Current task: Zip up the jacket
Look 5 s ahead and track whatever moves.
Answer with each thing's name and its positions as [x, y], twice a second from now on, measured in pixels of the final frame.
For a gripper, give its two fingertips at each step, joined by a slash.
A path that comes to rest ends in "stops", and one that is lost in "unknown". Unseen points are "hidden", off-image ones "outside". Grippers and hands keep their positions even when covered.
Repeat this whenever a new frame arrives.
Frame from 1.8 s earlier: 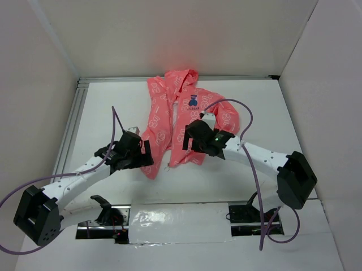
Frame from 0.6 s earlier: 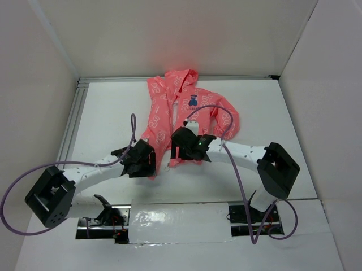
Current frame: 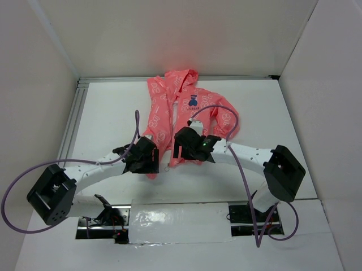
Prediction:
robot's left gripper: [143, 170]/[158, 170] [142, 169]/[153, 169] [142, 170]/[153, 170] [149, 170]/[149, 170] [153, 164]/[153, 164] [157, 160]/[157, 160] [156, 158]/[156, 158] [155, 157]/[155, 157] [155, 158]/[155, 158] [155, 156]/[155, 156] [156, 155]/[156, 155]
robot's right gripper: [176, 154]/[193, 155] [177, 154]/[193, 155] [177, 154]/[193, 155] [177, 155]/[193, 156] [172, 157]/[180, 158] [172, 159]/[180, 159] [168, 161]/[177, 162] [172, 161]/[181, 162] [171, 160]/[180, 161] [177, 164]/[186, 166] [175, 165]/[184, 166]

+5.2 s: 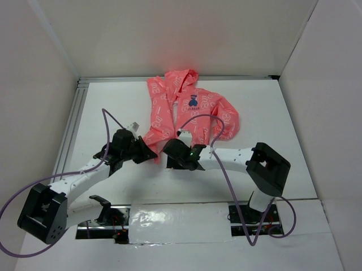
robot's left gripper: [156, 155]/[156, 155] [155, 156]/[155, 156] [155, 156]/[155, 156] [155, 156]/[155, 156] [154, 156]/[154, 156] [155, 156]/[155, 156] [164, 144]/[164, 144] [168, 143]/[168, 143] [168, 140]/[168, 140] stops
robot's right gripper: [169, 164]/[179, 164] [172, 162]/[181, 162] [173, 162]/[181, 162] [170, 161]/[180, 162] [172, 161]/[176, 162] [176, 161]/[176, 161] [186, 158]/[186, 158] [187, 152]/[187, 152] [184, 154]/[184, 154] [180, 153]/[180, 153] [180, 153]/[180, 153]

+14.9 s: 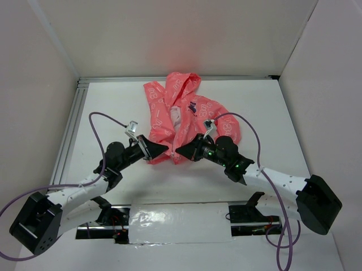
robot's left gripper: [167, 146]/[167, 146] [166, 146]/[166, 146] [168, 147]/[168, 147] [168, 146]/[168, 146] [168, 146]/[168, 146] [168, 146]/[168, 146] [168, 146]/[168, 146] [168, 147]/[168, 147] [169, 149]/[169, 149] [169, 149]/[169, 149] [169, 149]/[175, 151]

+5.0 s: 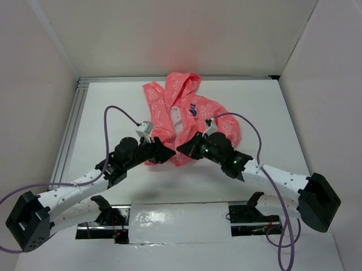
robot's left gripper: [169, 149]/[175, 151] [167, 153]/[175, 154] [170, 152]/[173, 152] [170, 151]/[172, 151] [169, 151]/[171, 151] [171, 151]/[171, 151] [172, 152]/[172, 152] [174, 153]/[174, 153] [175, 154]/[175, 154] [175, 159]/[175, 159] [168, 172]/[168, 172]
robot's right gripper: [178, 148]/[178, 148] [178, 147]/[178, 147] [178, 147]/[178, 147] [178, 147]/[178, 147] [178, 147]/[178, 147] [179, 148]/[179, 148] [179, 147]/[179, 147] [181, 146]/[181, 146] [182, 146]/[182, 146] [183, 145]/[185, 146] [180, 165]/[189, 162]

